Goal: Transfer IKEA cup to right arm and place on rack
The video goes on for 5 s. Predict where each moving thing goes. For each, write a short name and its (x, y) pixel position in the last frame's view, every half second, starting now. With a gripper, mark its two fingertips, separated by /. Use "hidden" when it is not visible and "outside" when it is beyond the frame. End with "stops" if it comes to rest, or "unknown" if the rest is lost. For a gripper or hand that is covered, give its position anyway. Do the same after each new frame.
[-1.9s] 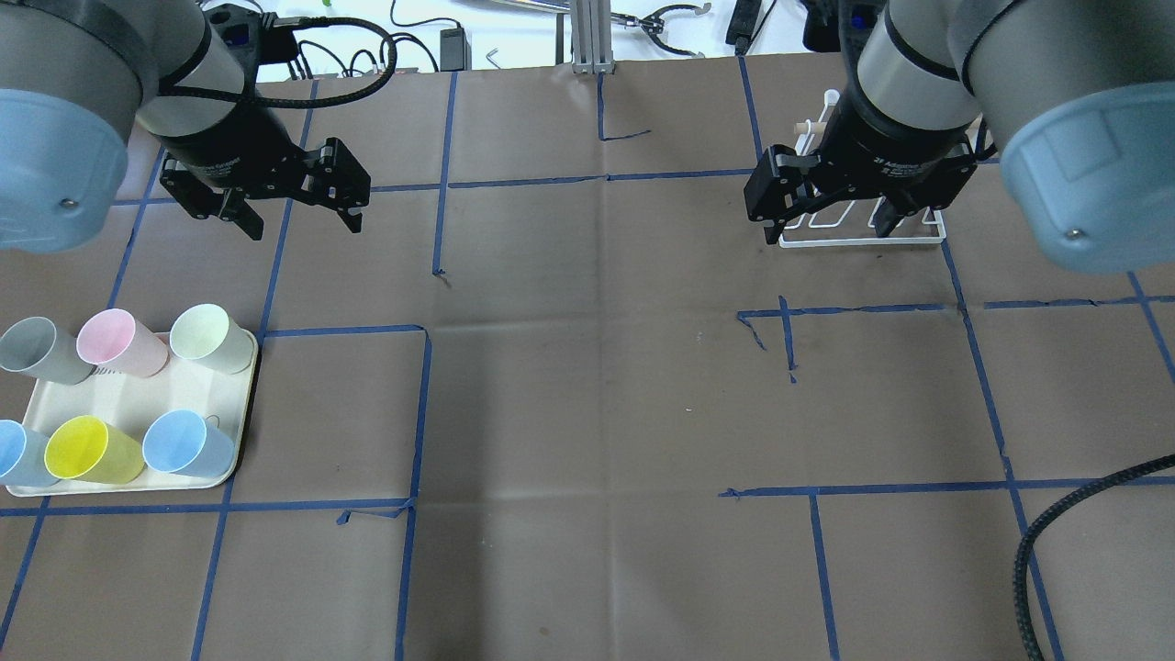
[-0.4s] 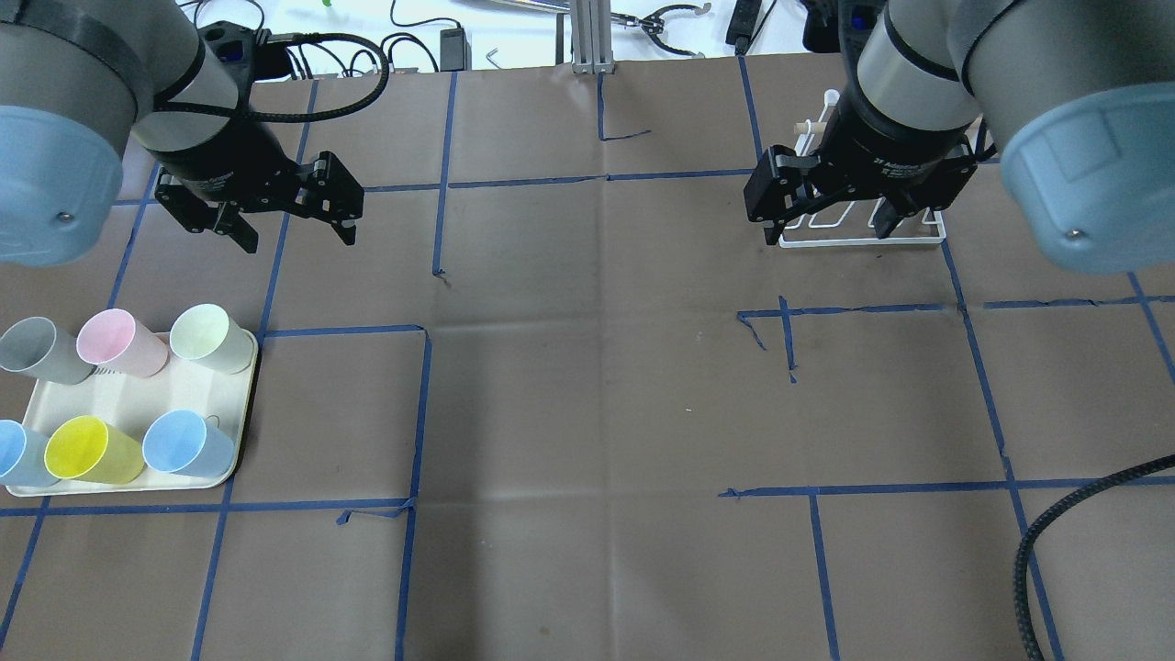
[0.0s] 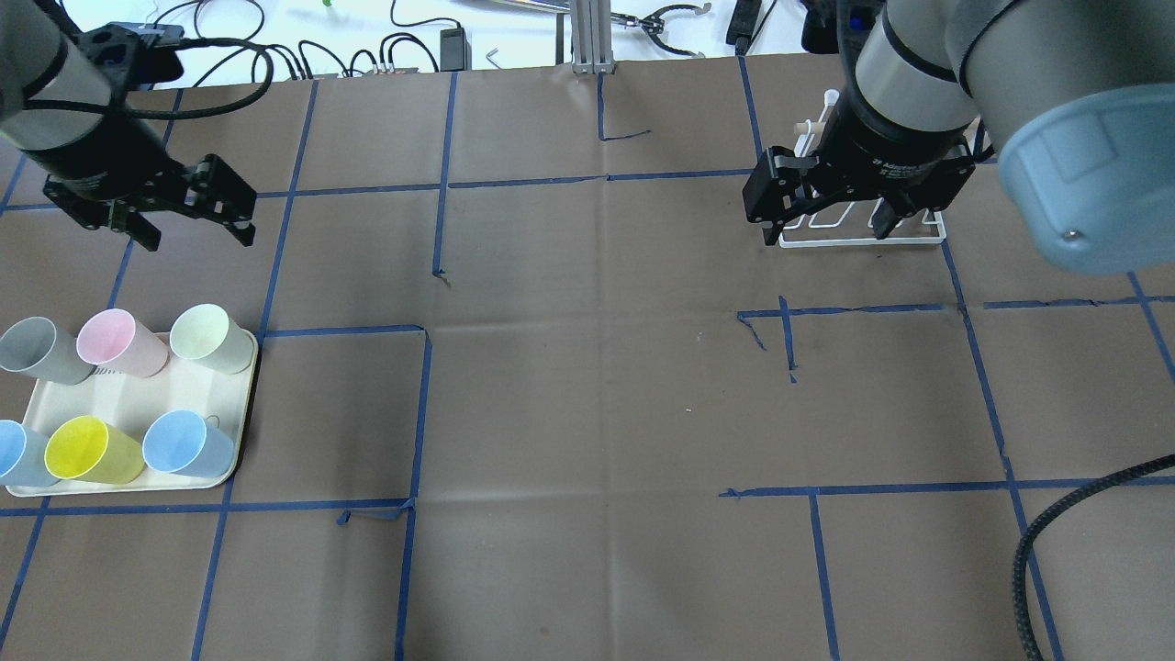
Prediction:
white cup: (213, 340) (213, 340) (213, 340) (213, 340) (213, 340) (213, 340) (191, 343) (177, 283) (173, 194) (296, 129) (411, 88)
robot's left gripper: (158, 242)/(245, 237) (80, 260)/(163, 256) (120, 276)/(194, 272) (170, 309)/(236, 305) (188, 331)/(253, 327) (198, 337)/(247, 334) (209, 336)/(211, 336) (157, 294)/(159, 294) (176, 182)/(178, 182) (313, 122)/(314, 122) (418, 77)/(419, 77)
robot's right gripper: (771, 237)/(871, 232) (771, 241)/(870, 236) (773, 248)/(872, 242) (773, 241)/(872, 236) (765, 192)/(858, 191) (702, 67)/(781, 94) (646, 29)/(702, 92) (619, 28)/(649, 112) (600, 41)/(622, 129) (586, 79)/(609, 162) (592, 76)/(607, 159)

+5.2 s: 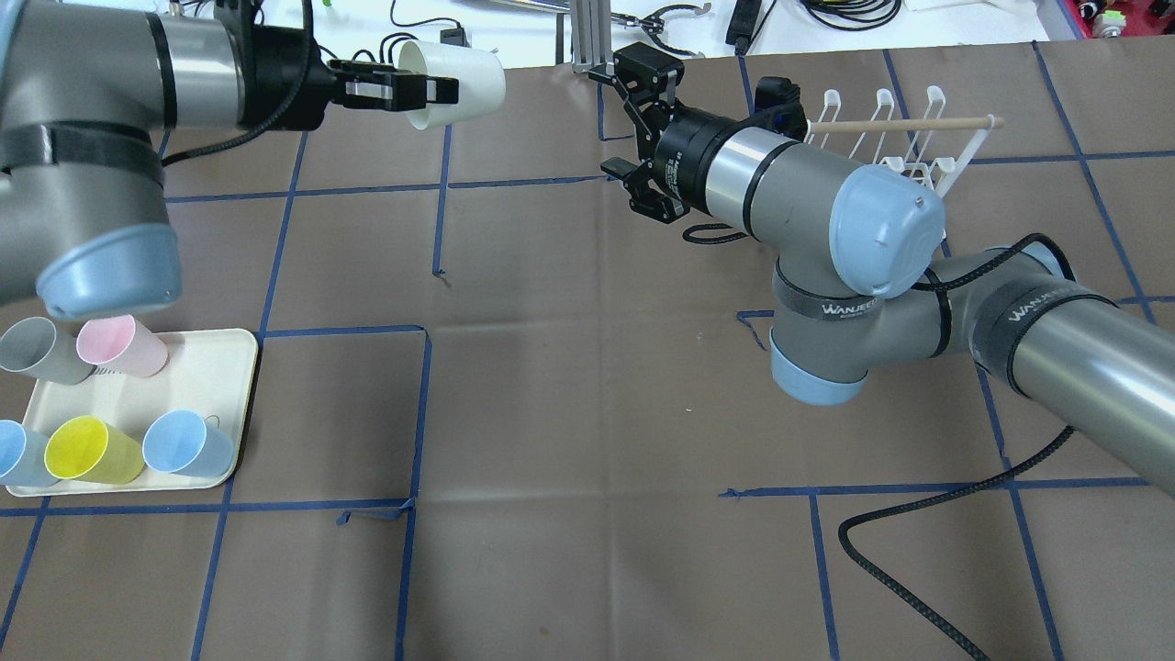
white cup: (452, 83) (490, 116) (519, 131) (536, 140) (535, 140) (535, 140) (534, 140) (533, 140) (531, 141) (534, 130) (590, 89)
robot's left gripper: (453, 92)/(454, 92) (494, 132)/(495, 132) (535, 155)/(537, 156) (536, 156)/(538, 157) (536, 155)/(538, 156) (536, 155)/(538, 156) (536, 155)/(538, 156) (536, 153)/(537, 154) (527, 144)/(542, 152) (429, 120)/(478, 133) (322, 114)/(378, 112)
robot's right gripper: (599, 75)/(608, 159) (607, 72)/(606, 160) (603, 90)/(603, 177) (587, 99)/(589, 185) (571, 87)/(575, 174) (553, 86)/(559, 172) (545, 91)/(553, 173) (539, 101)/(545, 163) (538, 100)/(544, 163) (540, 88)/(547, 151) (592, 34)/(605, 94)

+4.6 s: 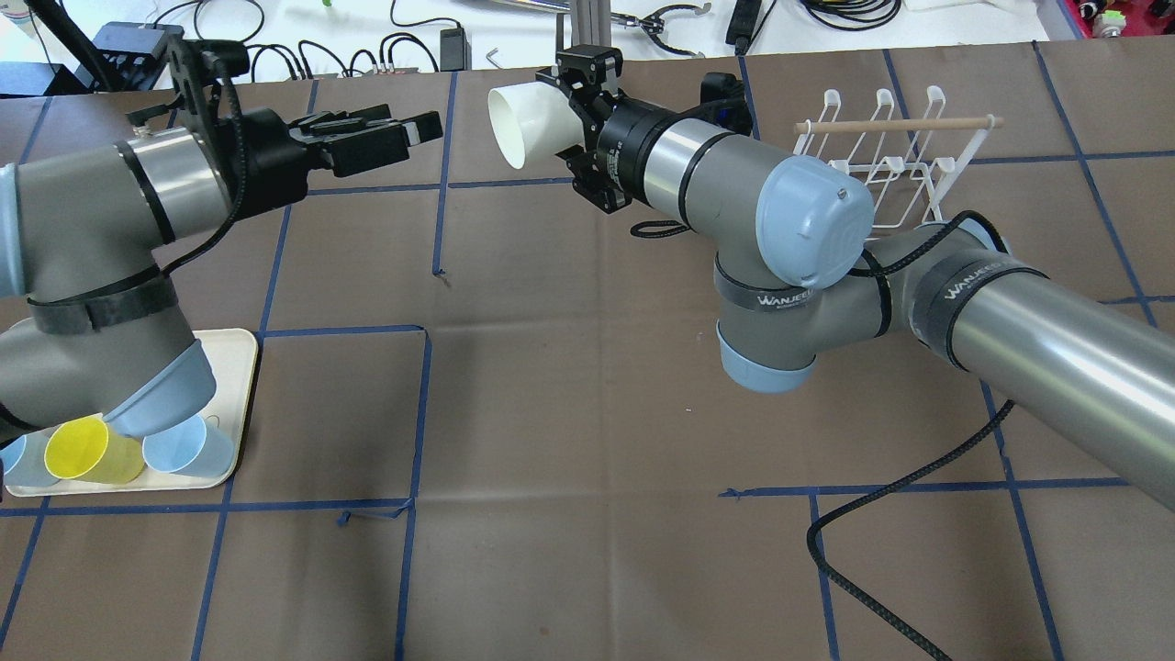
white cup: (540, 121) (612, 76) (692, 41) (764, 31) (791, 37) (818, 42) (836, 55) (831, 83) (828, 103) (824, 123) (824, 123)
robot's left gripper: (390, 114)/(438, 123) (300, 113)/(361, 105) (274, 121)/(350, 103) (246, 189)/(337, 174) (187, 260)/(286, 246) (87, 325)/(179, 316) (100, 370)/(181, 364) (155, 408)/(228, 402) (179, 430)/(248, 423) (177, 441)/(237, 437) (204, 437)/(207, 437)
robot's right gripper: (548, 76)/(556, 139) (610, 17)/(627, 75) outside/(721, 31) outside/(800, 3) outside/(866, 4) (834, 9)/(889, 15) (828, 13)/(882, 18) (820, 44)/(871, 49) (815, 72)/(865, 77) (807, 66)/(876, 74) (822, 13)/(897, 21)

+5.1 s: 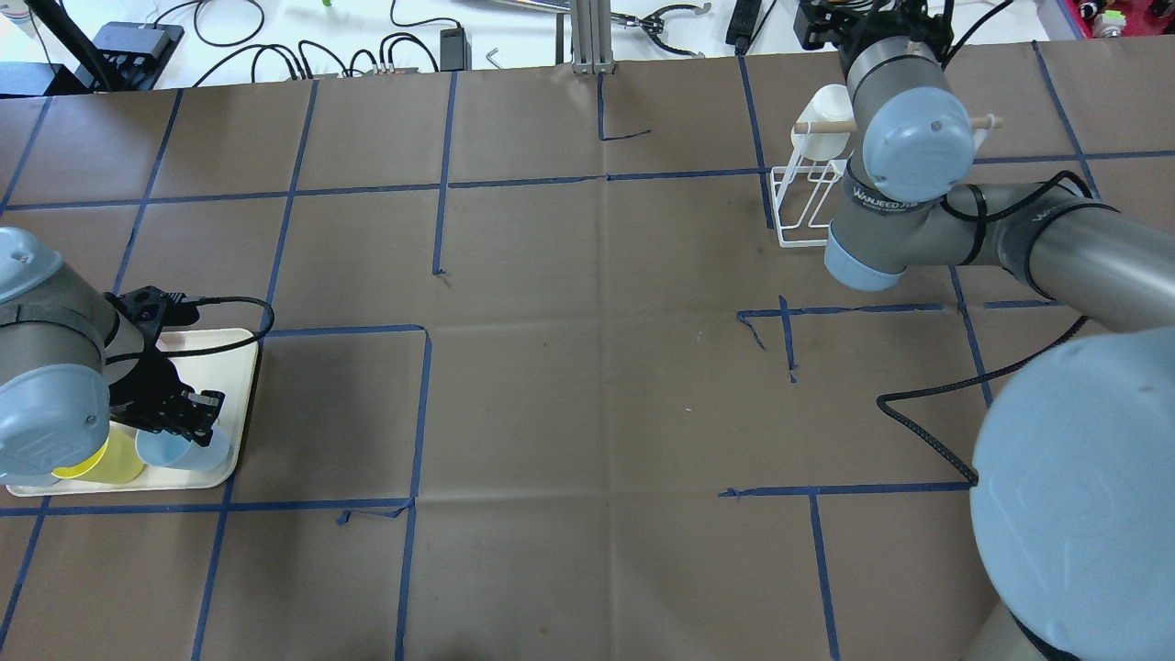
light blue cup: (182, 441) (145, 374) (217, 227) (288, 79) (356, 34) (415, 57) (474, 81) (493, 104) (502, 111) stops
robot's left gripper: (201, 432)/(203, 432) (156, 371)/(158, 371) (183, 207)/(184, 207) (282, 71)/(283, 71) (348, 37)/(349, 37) (418, 80)/(419, 80) (470, 100)/(471, 101) (492, 125)/(493, 126) (500, 131)/(501, 132) stops
robot's right gripper: outside/(902, 8) outside outside/(823, 16) outside/(767, 49) (698, 6)/(722, 83) (661, 20)/(668, 106) (636, 41)/(633, 131) (608, 56)/(607, 146) (580, 75)/(585, 162) (558, 72)/(567, 159) (534, 61)/(550, 147)

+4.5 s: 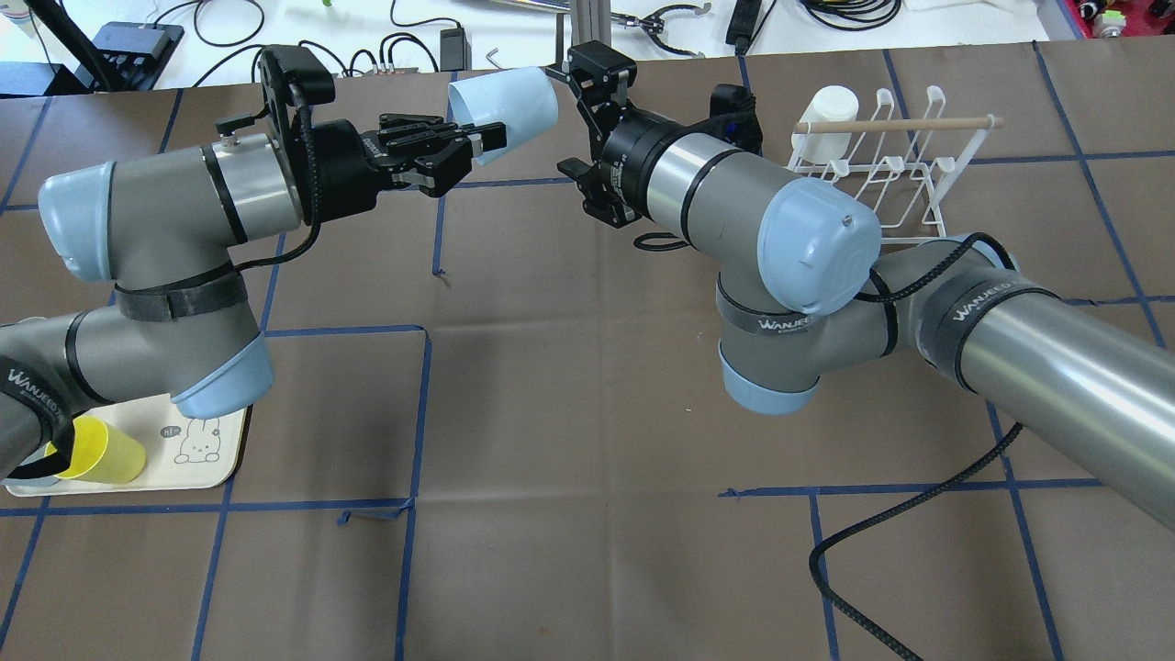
light blue cup: (503, 112) (503, 112) (503, 112) (503, 112) (503, 113) (503, 114) (501, 114) (588, 72) (686, 39) (811, 20) (940, 25)
robot's left gripper: (501, 131)/(502, 132) (501, 131)/(501, 132) (501, 131)/(501, 132) (500, 130)/(501, 131) (499, 128)/(501, 129) (467, 116)/(504, 135) (392, 97)/(438, 112) (324, 89)/(377, 82) (311, 125)/(381, 107) (256, 190)/(344, 174) (235, 223)/(328, 209)
robot's right gripper: (558, 72)/(567, 159) (534, 61)/(550, 147) (513, 61)/(531, 145) (505, 68)/(522, 146) (501, 79)/(516, 141) (501, 78)/(515, 139) (503, 70)/(518, 132) (582, 26)/(596, 86) outside/(710, 41) outside/(848, 5) outside

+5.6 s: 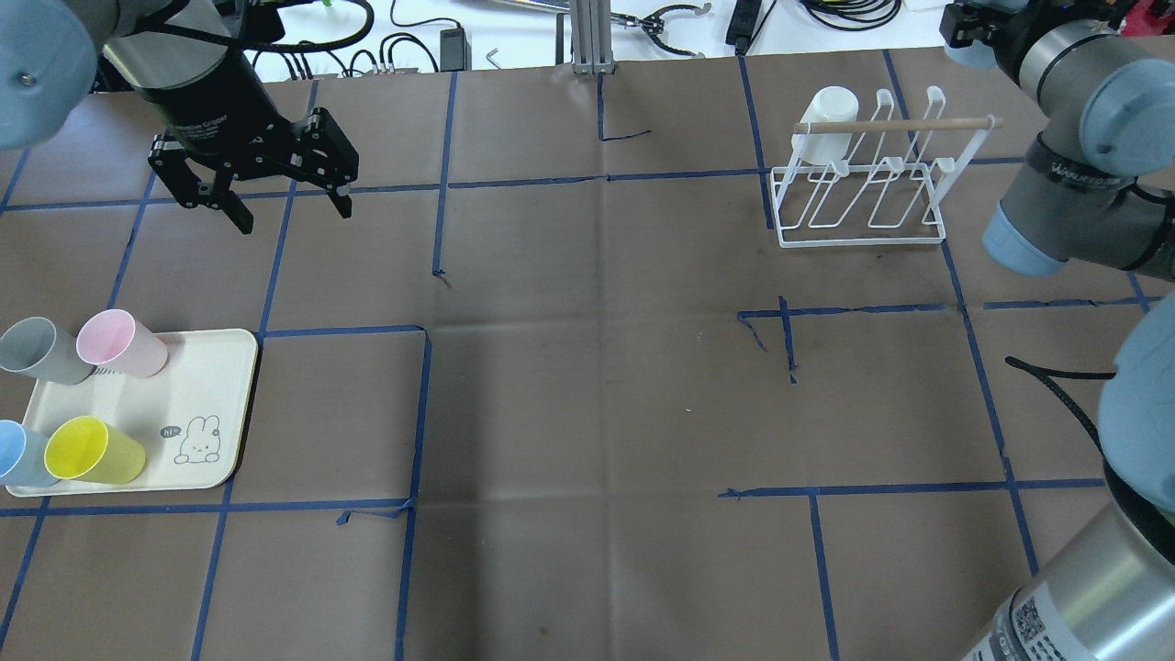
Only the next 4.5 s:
light blue cup: (975, 31) (961, 49) (946, 76) (932, 103) (923, 119) (923, 119) (923, 119) (923, 119) hidden hidden
robot's left gripper: (253, 226)/(342, 211) (266, 217)/(355, 204) (265, 215)/(354, 202) (263, 213)/(353, 200) (256, 210)/(346, 198) stops
robot's right gripper: outside (940, 29)/(992, 27) (909, 52)/(959, 50) (898, 64)/(959, 63) (903, 55)/(972, 54) (921, 28)/(996, 29) (913, 70)/(990, 80) (852, 156)/(934, 164) (807, 193)/(899, 196) (817, 214)/(917, 216)

